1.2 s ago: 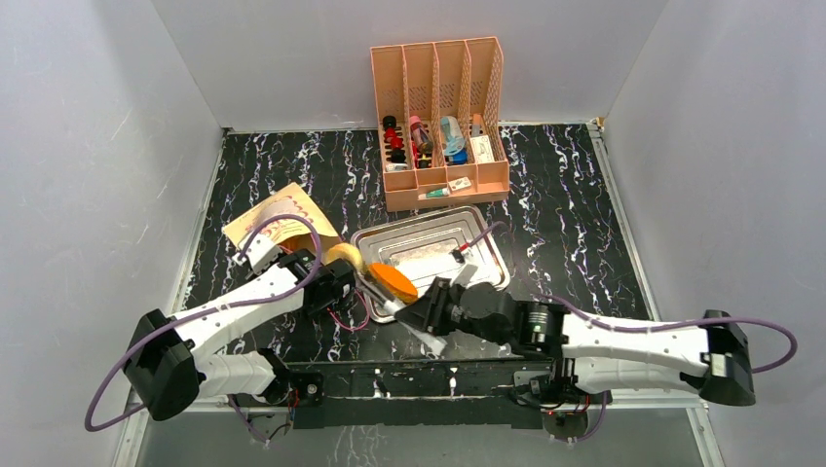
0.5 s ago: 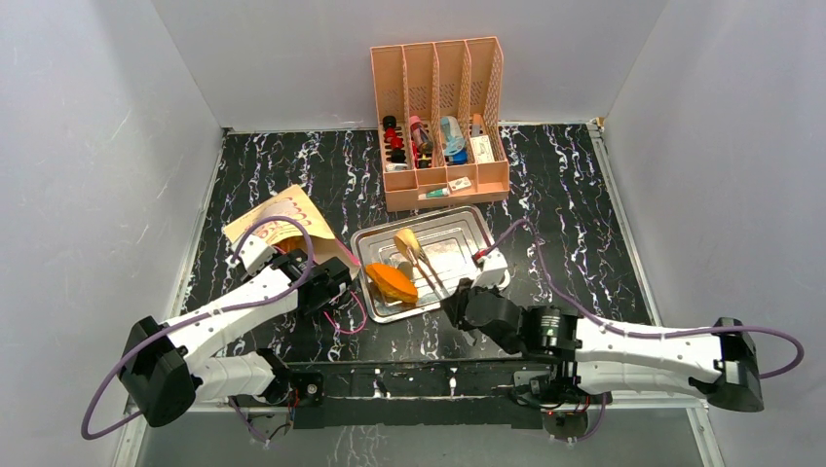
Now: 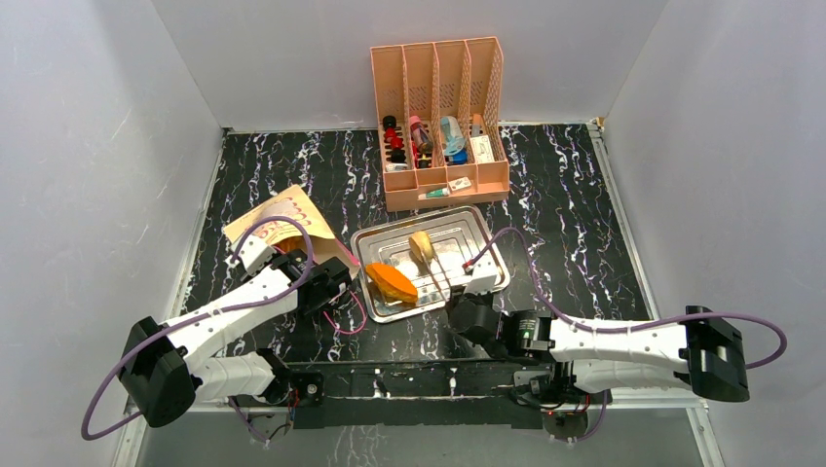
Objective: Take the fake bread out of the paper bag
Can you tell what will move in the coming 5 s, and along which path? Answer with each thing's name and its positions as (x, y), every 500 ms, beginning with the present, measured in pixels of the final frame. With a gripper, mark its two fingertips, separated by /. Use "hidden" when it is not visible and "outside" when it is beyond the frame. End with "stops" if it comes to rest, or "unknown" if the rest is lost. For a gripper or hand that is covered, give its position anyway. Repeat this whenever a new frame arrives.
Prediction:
metal tongs: (443, 288) (448, 290) (457, 291) (463, 290) (434, 301) (401, 313) (375, 320) (362, 315) (350, 311) (339, 304) (328, 296)
robot's right gripper: (448, 303)/(455, 302) (446, 306)/(460, 303) (456, 304)/(469, 303) (461, 302)/(474, 300) (446, 301)/(459, 298) (405, 331)/(416, 324) (373, 349)/(383, 341) (347, 329)/(358, 322) (337, 313)/(347, 307) (330, 302)/(340, 296) (324, 299)/(334, 292)

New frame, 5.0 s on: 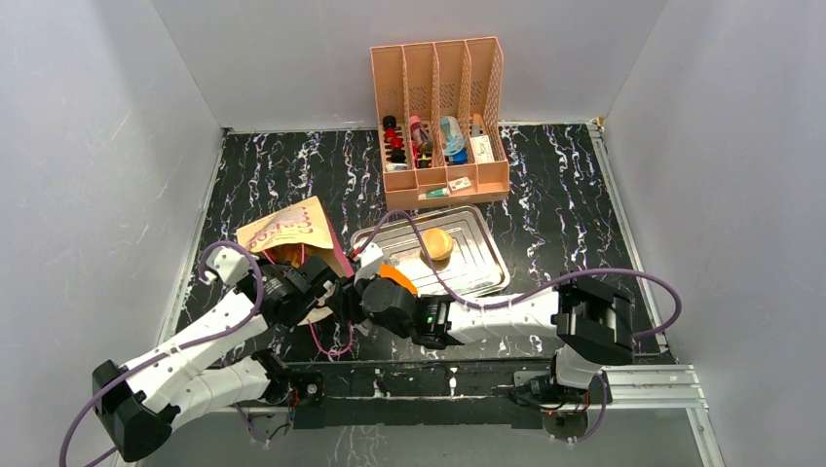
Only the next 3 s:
metal tongs: (328, 295) (324, 295) (321, 295) (315, 292) (309, 286) (315, 288) (332, 292)
robot's right gripper: (327, 298)/(337, 292) (322, 301)/(332, 294) (319, 304)/(329, 297) (310, 297)/(319, 289) (304, 291)/(314, 284) (327, 301)/(336, 294) (337, 308)/(346, 301)

